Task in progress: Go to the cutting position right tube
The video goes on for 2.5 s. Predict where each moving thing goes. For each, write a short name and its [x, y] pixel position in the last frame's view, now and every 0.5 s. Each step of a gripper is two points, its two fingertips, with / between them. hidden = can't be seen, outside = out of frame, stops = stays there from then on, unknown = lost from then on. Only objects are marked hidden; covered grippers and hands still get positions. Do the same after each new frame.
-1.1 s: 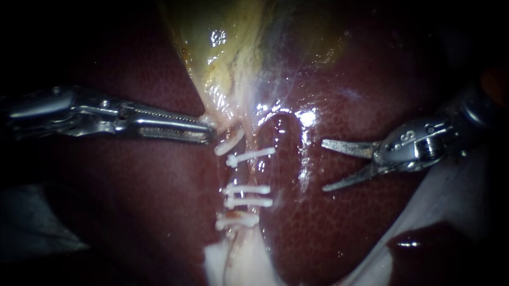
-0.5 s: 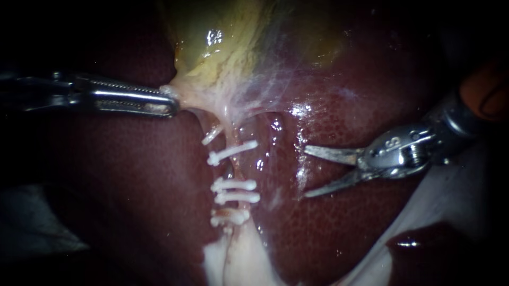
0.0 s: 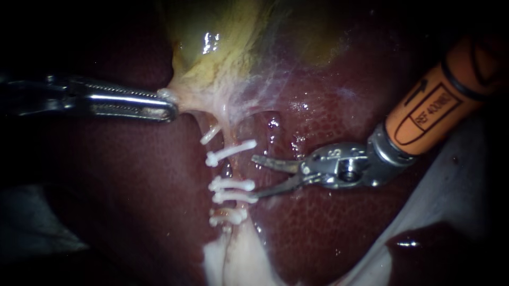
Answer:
tissue tube with white clips: [235, 170] [233, 168] [232, 168] [228, 170] [224, 170] [223, 168]
right gripper: [253, 158]/[249, 197] [237, 158]/[216, 189] [216, 164]/[219, 195] [191, 165]/[195, 197] [173, 163]/[178, 195] [169, 156]/[172, 189]

